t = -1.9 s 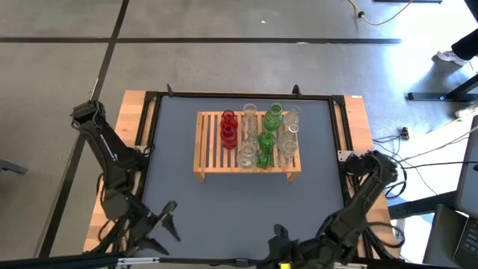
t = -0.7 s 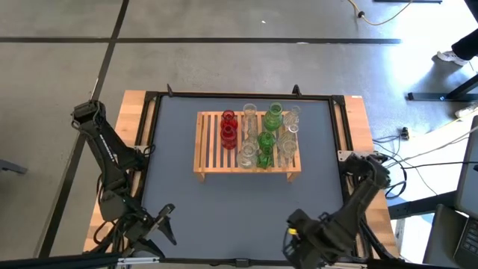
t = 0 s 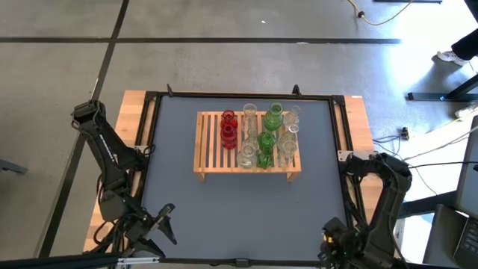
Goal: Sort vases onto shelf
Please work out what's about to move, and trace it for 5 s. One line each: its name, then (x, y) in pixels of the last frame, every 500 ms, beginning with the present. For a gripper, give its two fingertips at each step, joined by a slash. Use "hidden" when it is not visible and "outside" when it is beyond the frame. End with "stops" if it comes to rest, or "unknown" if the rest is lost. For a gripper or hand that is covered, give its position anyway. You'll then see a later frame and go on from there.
red glass vase: hidden hidden hidden (320, 253) (284, 235) (245, 223) (229, 223) (230, 227) (235, 230) (237, 233) (233, 233)
robot's right gripper: (334, 247)/(344, 240) (334, 251)/(344, 244) (335, 254)/(344, 247) (335, 252)/(340, 247) (298, 234)/(302, 229) (251, 219)/(253, 212) (238, 219)/(239, 212) (235, 216)/(236, 211) (240, 226)/(241, 222) (236, 242)/(249, 230) (228, 234)/(240, 223)

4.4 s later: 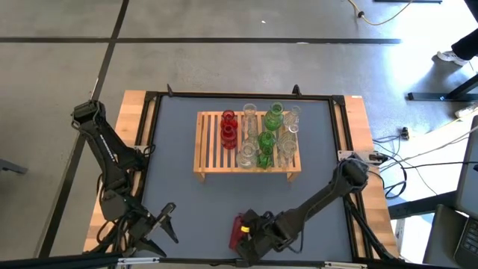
red glass vase: (238, 233) (234, 233) (230, 234) (226, 234) (226, 233) (221, 230) (219, 226) (218, 225) (221, 203) (224, 181) (227, 162)
robot's left gripper: (177, 244)/(166, 256) (179, 242)/(168, 254) (180, 241)/(170, 253) (190, 228)/(182, 241) (207, 222)/(201, 236) (213, 221)/(205, 237) (213, 218)/(206, 236) (212, 221)/(208, 231) (218, 206)/(215, 216) (233, 158)/(233, 168) (234, 149)/(235, 158)
robot's right gripper: (240, 240)/(252, 229) (229, 235)/(241, 224) (228, 232)/(236, 224) (226, 240)/(231, 229) (226, 238)/(233, 226) (218, 233)/(225, 221) (215, 227)/(222, 215) (211, 227)/(220, 212) (226, 235)/(235, 216) (262, 240)/(270, 221) (265, 239)/(273, 221)

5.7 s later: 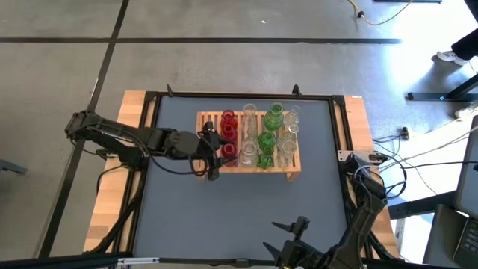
robot's left gripper: (235, 143)/(237, 157) (218, 141)/(218, 152) (196, 174)/(196, 175) (194, 178)/(194, 179) (196, 180)/(195, 180) (195, 175)/(195, 176) (190, 161)/(190, 162) (186, 158)/(186, 158) stops
robot's right gripper: (264, 240)/(272, 222) (266, 228)/(275, 211) (292, 190)/(292, 188) (298, 180)/(298, 180) (313, 182)/(313, 182) (310, 178)/(310, 178) (304, 174)/(304, 174) (303, 170)/(303, 170) stops

